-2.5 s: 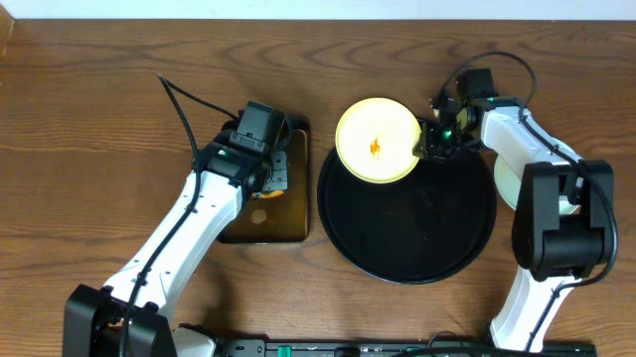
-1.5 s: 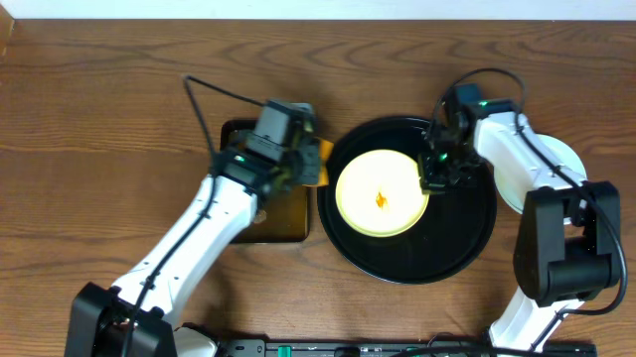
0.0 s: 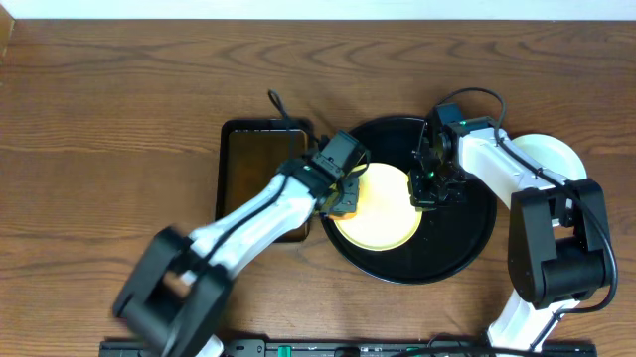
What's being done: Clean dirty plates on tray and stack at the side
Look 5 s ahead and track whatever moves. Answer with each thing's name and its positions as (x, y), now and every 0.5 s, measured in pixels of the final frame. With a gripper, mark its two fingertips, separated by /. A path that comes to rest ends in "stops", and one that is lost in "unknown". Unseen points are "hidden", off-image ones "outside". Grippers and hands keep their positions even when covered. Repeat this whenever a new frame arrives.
yellow plate: (377, 206) (377, 207) (377, 207) (376, 208) (375, 209) (373, 209) (370, 202) (389, 198) (412, 194) (436, 191) (449, 179)
green and orange sponge: (345, 197) (347, 198) (349, 200) (338, 197) (308, 187) (285, 181) stops
robot's left gripper: (355, 187)/(357, 188) (314, 161)/(316, 161) (375, 194)/(376, 194) (349, 184)/(351, 185) (321, 174)/(323, 174) (287, 163)/(289, 163) stops
robot's right gripper: (419, 209)/(419, 209) (419, 209)/(419, 209) (419, 210)/(419, 210) (417, 210)/(417, 210) (417, 212)/(417, 212) (415, 211)/(415, 211) (408, 202)/(408, 202) (433, 178)/(433, 178) (482, 170)/(482, 170) (475, 167)/(475, 167) (488, 158)/(488, 158)

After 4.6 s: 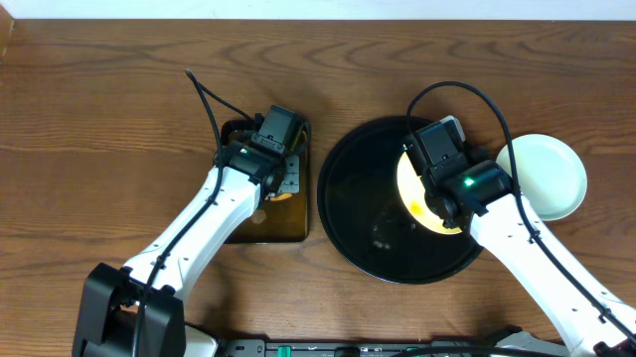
yellow plate: (440, 190) (451, 176) (449, 171) (482, 173) (525, 176) (541, 178) stops
green and orange sponge: (280, 179) (280, 179) (280, 179) (280, 179) (280, 179) (280, 179) (269, 173) stops
robot's left gripper: (287, 164)/(289, 164) (287, 163)/(289, 164) (287, 164)/(289, 164) (287, 164)/(289, 164) (287, 164)/(289, 164) (287, 164)/(289, 165) (274, 153)/(276, 153) (257, 157)/(288, 160) (224, 191)/(264, 191) (207, 208)/(249, 206) (200, 222)/(243, 221)
robot's right gripper: (477, 166)/(477, 166) (484, 158)/(484, 158) (481, 156)/(481, 156) (548, 161)/(548, 161) (600, 182)/(600, 183) (557, 172)/(567, 181) (486, 177)/(500, 182) (458, 179)/(476, 181) (425, 191)/(471, 186) (443, 198)/(497, 190) (452, 223)/(508, 215)

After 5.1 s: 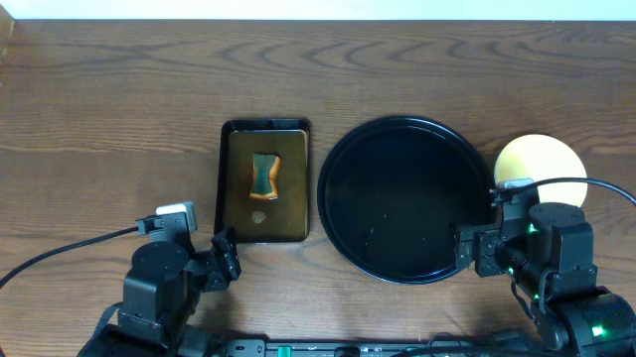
robot's left gripper: (200, 222)/(243, 221) (200, 223)/(243, 221) (200, 223)/(243, 221) (200, 223)/(243, 222) (200, 223)/(243, 221) (200, 223)/(243, 221) (189, 219)/(232, 216) (168, 194)/(211, 192) (178, 195)/(220, 194) stops
robot's right gripper: (452, 225)/(508, 217) (460, 217)/(518, 207) (471, 201)/(531, 194) (459, 204)/(513, 199) stops

